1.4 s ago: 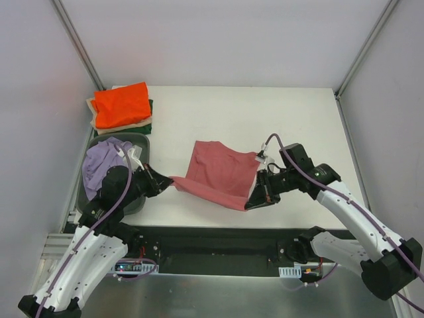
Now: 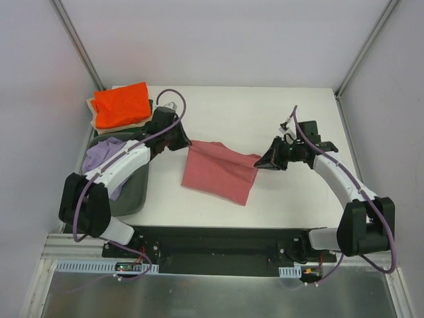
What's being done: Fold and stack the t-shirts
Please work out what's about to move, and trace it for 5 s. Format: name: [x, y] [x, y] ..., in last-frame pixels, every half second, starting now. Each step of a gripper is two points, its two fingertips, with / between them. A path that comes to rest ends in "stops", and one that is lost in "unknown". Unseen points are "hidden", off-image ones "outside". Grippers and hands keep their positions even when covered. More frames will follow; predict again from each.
pink t-shirt: [220, 171] [220, 170] [221, 169] [221, 168] [226, 167] [228, 166] [228, 166] [227, 166] [226, 166] [204, 147] [169, 117]
robot's left gripper: [189, 142]/[190, 142] [196, 138]/[198, 137] [189, 138]/[209, 134] [198, 162]/[215, 156] [202, 175]/[219, 169] [192, 168]/[211, 163] [192, 166]/[209, 162] [194, 164]/[206, 161] [203, 161]/[204, 161] [186, 148]/[187, 148] [155, 101]/[156, 101]
robot's right gripper: [256, 166]/[256, 166] [258, 159]/[258, 160] [254, 149]/[267, 160] [235, 161]/[249, 170] [240, 153]/[254, 162] [256, 159]/[273, 163] [264, 173]/[283, 177] [266, 175]/[285, 180] [266, 178]/[286, 183] [268, 178]/[287, 183] [270, 178]/[290, 182]

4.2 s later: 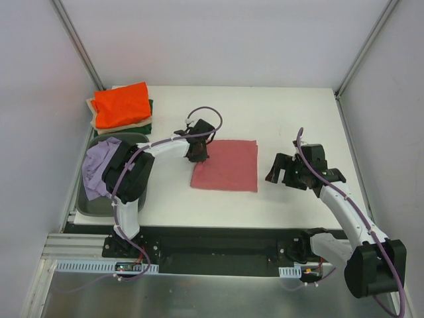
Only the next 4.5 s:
pink t-shirt: [226, 166] [191, 135] [156, 106] [144, 98] [135, 80] [130, 83] [120, 93] [116, 100] [111, 103] [111, 103]
robot's left gripper: [199, 160]/[200, 160] [177, 127]/[178, 128] [145, 85]/[145, 85] [137, 74]/[138, 75] [128, 55]/[129, 55] [120, 55]/[121, 56] [111, 72]/[112, 72] [105, 79]/[118, 81] [104, 78]/[126, 80] [130, 97]/[152, 99]
robot's right gripper: [267, 178]/[286, 183] [268, 178]/[288, 183] [272, 177]/[292, 182] [274, 179]/[294, 184] stops

